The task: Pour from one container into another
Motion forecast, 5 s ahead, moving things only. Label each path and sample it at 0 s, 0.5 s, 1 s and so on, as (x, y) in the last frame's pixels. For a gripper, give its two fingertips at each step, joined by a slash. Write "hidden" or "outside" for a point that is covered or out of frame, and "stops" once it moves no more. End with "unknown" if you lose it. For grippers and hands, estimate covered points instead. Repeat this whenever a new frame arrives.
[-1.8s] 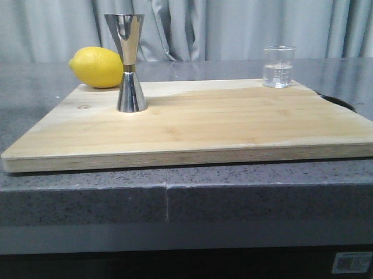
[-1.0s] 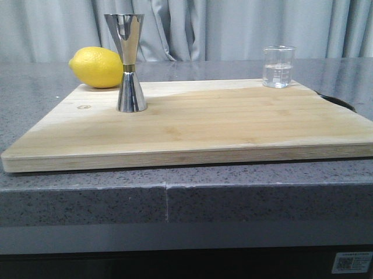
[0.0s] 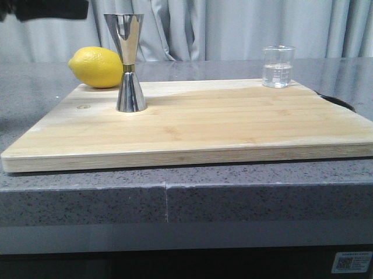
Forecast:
steel double-cone jigger: (128, 63) (128, 63) (128, 63) (128, 63) (128, 63) (128, 63) (128, 63) (128, 63) (128, 62) (128, 60) (147, 49)
robot's left gripper: (91, 16)/(91, 16) (93, 51)/(93, 51) (92, 53)/(94, 53) (93, 46)/(96, 44) (110, 45)/(112, 45) (119, 55)/(122, 54) (140, 74)/(146, 75) (143, 71)/(148, 71) (144, 70)/(147, 71) (145, 70)/(147, 70) (164, 58)/(165, 58)

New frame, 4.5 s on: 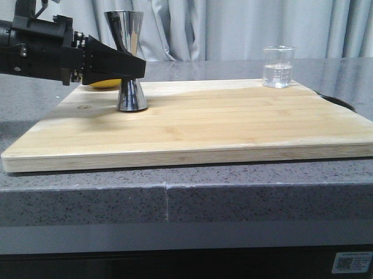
steel double-cone jigger: (128, 60) (147, 49) (150, 47) stops
robot's left gripper: (145, 70)/(147, 70) (164, 58)/(165, 58) (167, 55)/(169, 55) stops
robot's right gripper: outside outside (322, 43)/(364, 37) (302, 61)/(340, 57) (284, 54)/(319, 51) (272, 61)/(304, 58) (266, 67)/(296, 63) (266, 68)/(292, 65) (264, 69)/(288, 66) stops

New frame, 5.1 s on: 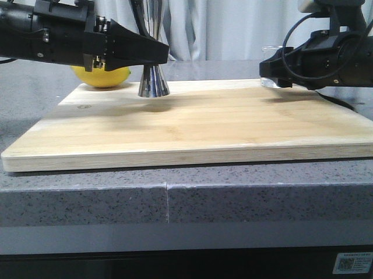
steel double-cone jigger: (150, 46) (150, 46) (150, 46) (159, 47) (167, 47) (178, 48) (182, 49) (185, 50) (186, 52) (188, 52) (190, 52)
small clear glass beaker: (276, 67) (277, 56) (277, 40) (279, 18) hidden (238, 0) hidden hidden hidden hidden hidden
robot's left gripper: (167, 55)/(169, 55) (167, 55)/(169, 55) (168, 55)/(170, 55) (177, 56)/(180, 56) (185, 56)/(187, 56) (197, 58)/(200, 58) (198, 58)/(201, 58) (204, 59)/(206, 59) (204, 61)/(207, 61) (209, 61)/(212, 62) (209, 61)/(212, 62)
robot's right gripper: (266, 69)/(286, 66) (266, 67)/(287, 64) (268, 41)/(290, 37) outside outside outside outside outside outside outside outside

